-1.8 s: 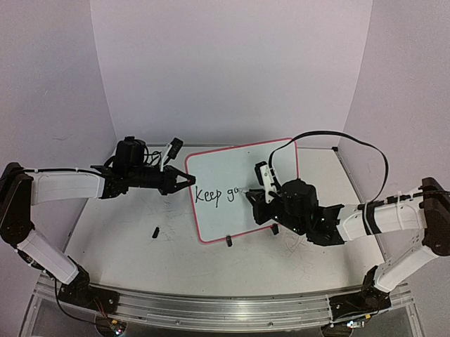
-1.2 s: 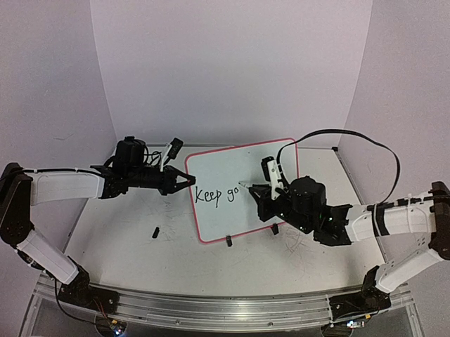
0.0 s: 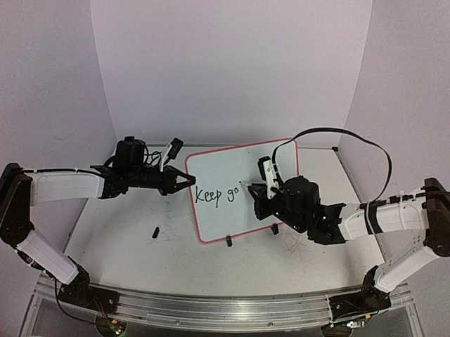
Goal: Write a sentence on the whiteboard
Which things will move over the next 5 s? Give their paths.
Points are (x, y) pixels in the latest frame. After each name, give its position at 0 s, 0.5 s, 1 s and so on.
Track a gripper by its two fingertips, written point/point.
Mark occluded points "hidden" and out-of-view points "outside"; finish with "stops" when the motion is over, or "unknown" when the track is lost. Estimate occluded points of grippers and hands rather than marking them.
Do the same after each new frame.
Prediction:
whiteboard marker: (249, 188) (249, 188) (249, 192) (251, 198) stops
robot's right gripper: (251, 187)/(252, 187) (250, 188)/(252, 187) (250, 192)/(252, 191) (252, 198)/(253, 197) (254, 192)/(256, 191) stops

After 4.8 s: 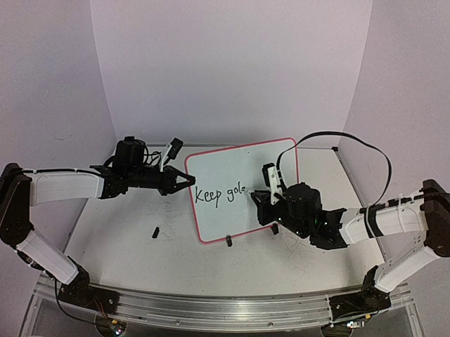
whiteboard marker: (252, 194) (252, 197) (254, 199) (259, 196) (259, 194) (258, 192) (257, 193) (256, 194) (259, 195) (260, 196) (264, 194)

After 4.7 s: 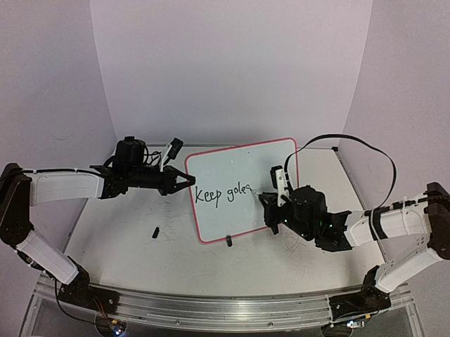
whiteboard marker: (260, 197) (266, 192) (272, 188) (275, 187) (270, 193) (267, 196) (268, 196) (266, 192) stops
robot's right gripper: (261, 196)/(263, 195) (260, 197)/(261, 196) (260, 195)/(262, 195) (274, 191)/(275, 191) (272, 194)/(273, 193) (268, 197)/(269, 196) (270, 196)/(271, 195) (268, 191)/(270, 191) (264, 186)/(266, 185) (268, 187)/(269, 187) (266, 191)/(268, 190)

